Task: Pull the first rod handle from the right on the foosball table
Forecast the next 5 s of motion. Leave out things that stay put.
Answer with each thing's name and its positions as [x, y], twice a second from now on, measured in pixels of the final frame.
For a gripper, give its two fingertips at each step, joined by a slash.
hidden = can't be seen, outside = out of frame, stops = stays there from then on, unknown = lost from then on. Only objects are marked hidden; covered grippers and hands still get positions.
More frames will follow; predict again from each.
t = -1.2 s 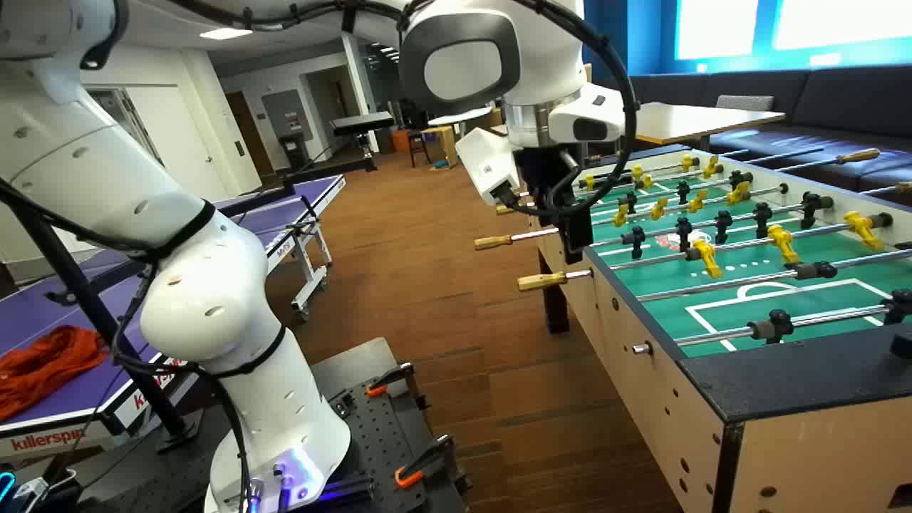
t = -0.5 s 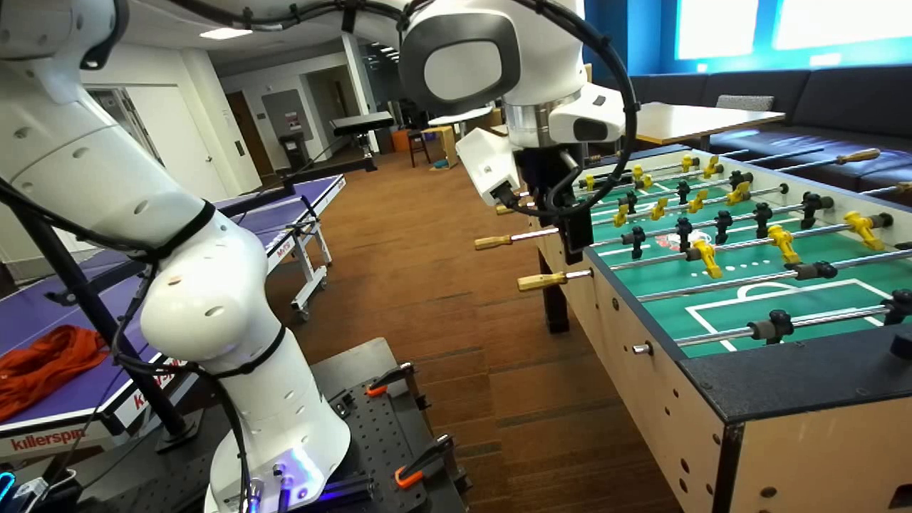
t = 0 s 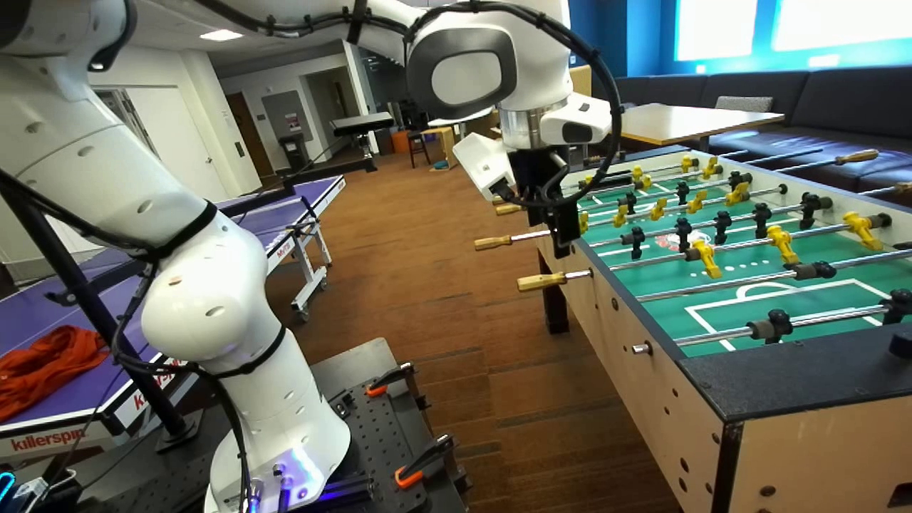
foosball rod with wooden handle and yellow players: [711, 249] [711, 249] [711, 249] [711, 249] [711, 249] [711, 249] [711, 249] [711, 249] [711, 250] [706, 251] [692, 254]
gripper: [563, 253]/[537, 225] [554, 266]/[533, 244] [554, 280]/[533, 261] [555, 280]/[534, 261] [556, 286]/[538, 266] [561, 288]/[546, 267] [559, 286]/[546, 264] [556, 287]/[548, 270] [555, 286]/[551, 277] [548, 286]/[544, 278] [526, 290]/[522, 282]

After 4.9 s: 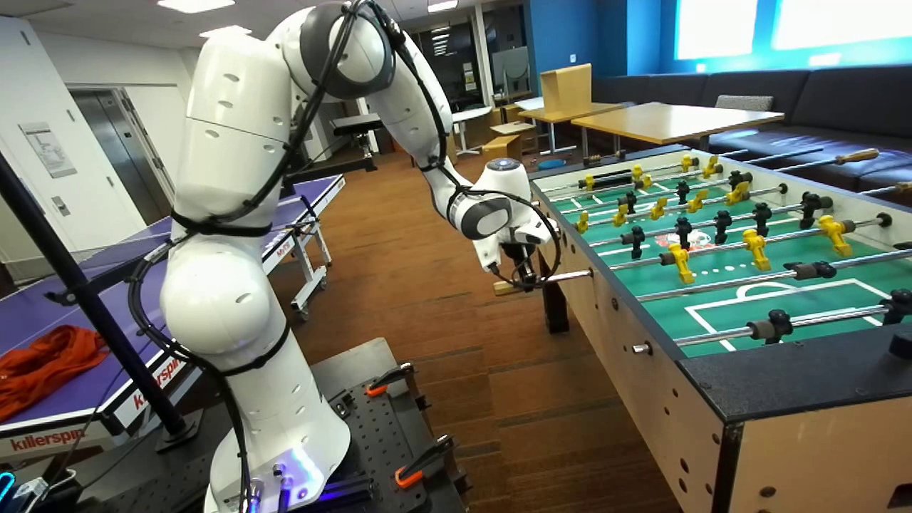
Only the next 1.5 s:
foosball rod with wooden handle and yellow players: [694, 254] [678, 257] [665, 259] [665, 259]
gripper: [530, 289]/[526, 281] [503, 294]/[500, 285] [483, 302]/[477, 287] [477, 289]/[467, 267]

